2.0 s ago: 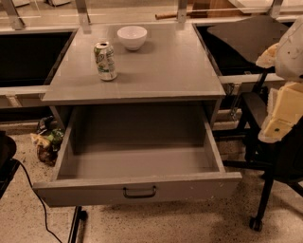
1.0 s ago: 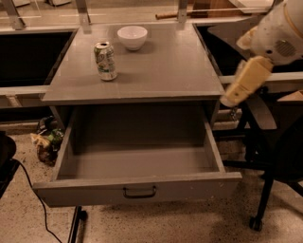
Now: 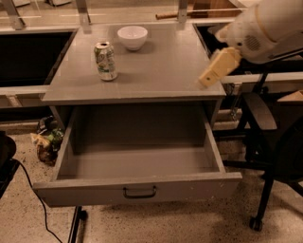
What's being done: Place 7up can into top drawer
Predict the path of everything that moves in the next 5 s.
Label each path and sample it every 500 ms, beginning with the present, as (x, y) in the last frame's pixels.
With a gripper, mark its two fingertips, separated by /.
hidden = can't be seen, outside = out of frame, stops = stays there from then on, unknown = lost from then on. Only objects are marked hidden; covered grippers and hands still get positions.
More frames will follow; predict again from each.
robot gripper with yellow fingers: (198, 85)/(217, 37) (174, 72)/(196, 30) (156, 63)/(181, 27) (143, 56)/(169, 26) (128, 52)/(152, 27) (113, 51)/(134, 29) (99, 52)/(118, 33) (94, 55)/(110, 36) (92, 55)/(104, 41) (90, 54)/(100, 43) (91, 49)/(99, 40)

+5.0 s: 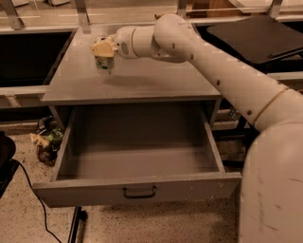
green and white 7up can: (104, 56) (105, 47) (103, 47) (90, 57) (73, 73) (67, 94) (68, 112) (69, 117) (79, 130) (87, 139) (94, 146)
robot gripper with yellow fingers: (91, 49)/(99, 40) (91, 40)/(99, 29) (88, 40)/(97, 29) (75, 51)/(85, 36) (56, 69)/(68, 49) (50, 91)/(62, 70) (50, 108)/(63, 88) (52, 114)/(64, 94) (64, 129)/(73, 111) (72, 139)/(81, 120) (80, 147)/(89, 128)

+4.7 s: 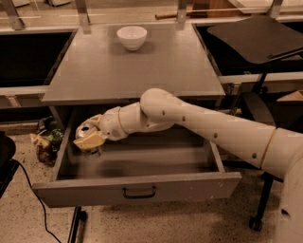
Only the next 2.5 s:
green and white 7up can: (89, 141) (96, 148) (103, 151) (107, 152) stops
robot gripper with yellow fingers: (74, 142)/(84, 123) (82, 149)/(92, 131) (89, 151)/(99, 134) (94, 151)/(103, 135) (94, 157)/(107, 132) (93, 162)/(110, 129)

